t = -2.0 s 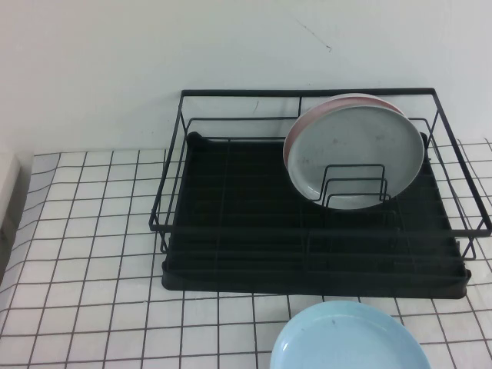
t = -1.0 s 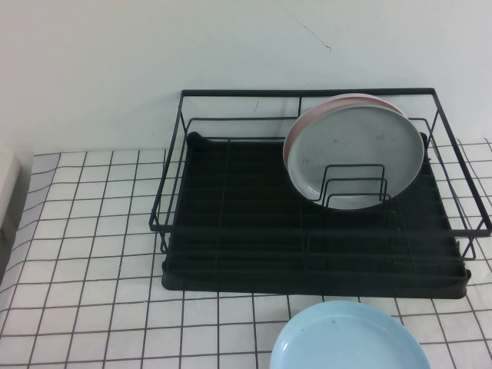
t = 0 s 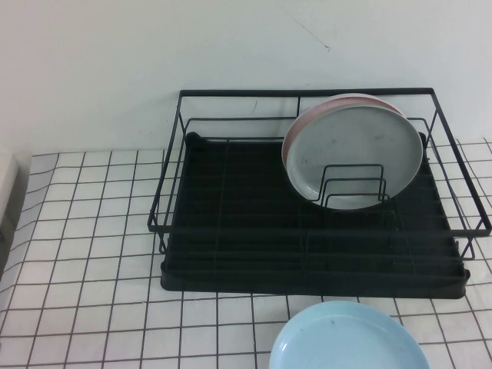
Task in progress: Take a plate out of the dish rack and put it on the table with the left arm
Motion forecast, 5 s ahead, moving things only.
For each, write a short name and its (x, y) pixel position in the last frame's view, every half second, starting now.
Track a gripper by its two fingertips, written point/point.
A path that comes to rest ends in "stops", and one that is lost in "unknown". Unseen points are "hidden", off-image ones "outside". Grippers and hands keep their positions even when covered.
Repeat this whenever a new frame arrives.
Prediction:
robot's left gripper: outside (51, 249)/(51, 249) (197, 150)/(197, 150) (319, 118)/(333, 143) (326, 119)/(337, 145) (346, 96)/(358, 123) (331, 100)/(343, 126) (332, 99)/(342, 123) (336, 93)/(344, 119) (336, 106)/(344, 130) (331, 122)/(339, 145)

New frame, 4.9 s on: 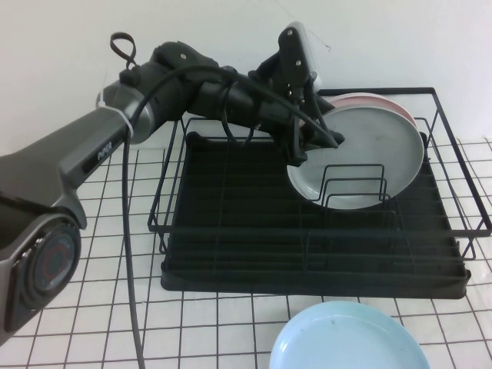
gray plate: (355, 158) (354, 158) (370, 104) (378, 140) (377, 314) (362, 355) (356, 359) (353, 365) stops
robot's left gripper: (333, 117)/(341, 140) (331, 123)/(333, 129) (346, 47)/(350, 53) (327, 85)/(332, 90) (352, 283)/(357, 289) (337, 304)/(342, 310) (332, 304)/(341, 313) (321, 230)/(350, 262) (271, 186)/(271, 186) (182, 276)/(183, 276) (114, 312)/(115, 312)

